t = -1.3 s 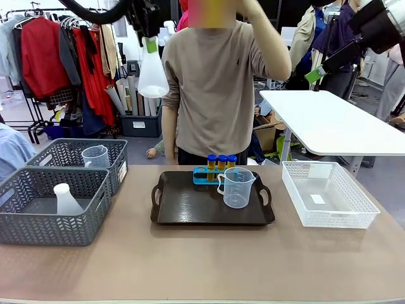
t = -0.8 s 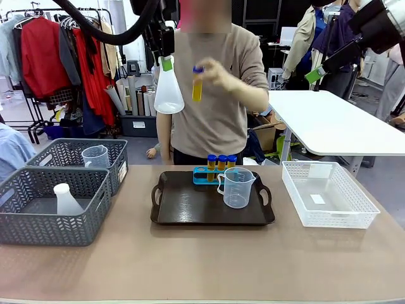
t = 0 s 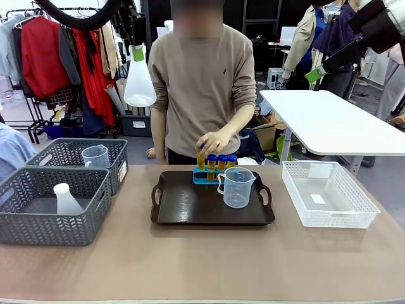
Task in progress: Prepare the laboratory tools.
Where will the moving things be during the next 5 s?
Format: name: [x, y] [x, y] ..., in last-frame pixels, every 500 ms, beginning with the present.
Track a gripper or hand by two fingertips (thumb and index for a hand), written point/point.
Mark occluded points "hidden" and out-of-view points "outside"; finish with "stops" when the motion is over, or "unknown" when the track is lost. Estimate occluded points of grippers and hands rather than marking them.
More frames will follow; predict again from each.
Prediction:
white conical flask: [140, 77] [152, 94] [164, 111] [176, 129] [182, 142] [189, 155] [193, 165] [189, 171] [188, 181] [189, 185] [190, 186]
blue-capped test tube of yellow liquid: [201, 158] [201, 161] [201, 165] [201, 168] stops
left gripper: [139, 61]/[139, 56] [152, 78]/[152, 74] [165, 96]/[165, 91] [178, 113]/[178, 109] [183, 128]/[184, 123] [189, 142]/[190, 138] [192, 154]/[194, 149] [187, 161]/[189, 157] [187, 170]/[189, 166] [188, 170]/[190, 165] [190, 168]/[192, 163]
hand on the right: [204, 146]/[197, 146] [221, 147]/[220, 148] [238, 148]/[244, 150] [254, 148]/[267, 152] outside outside outside outside outside outside outside

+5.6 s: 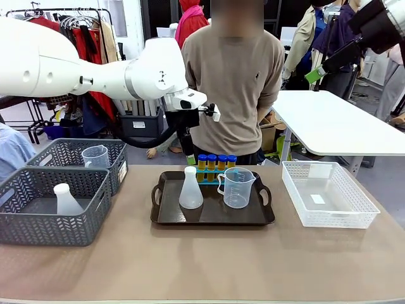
left gripper: [192, 165]/[193, 159] [192, 160]/[193, 155] [192, 160]/[194, 154] [192, 147]/[193, 142] [191, 124]/[192, 121] [173, 98]/[176, 95] [158, 78]/[161, 76] [153, 72]/[155, 70] [147, 67]/[150, 65] [144, 63]/[147, 61] [144, 63]/[147, 61]

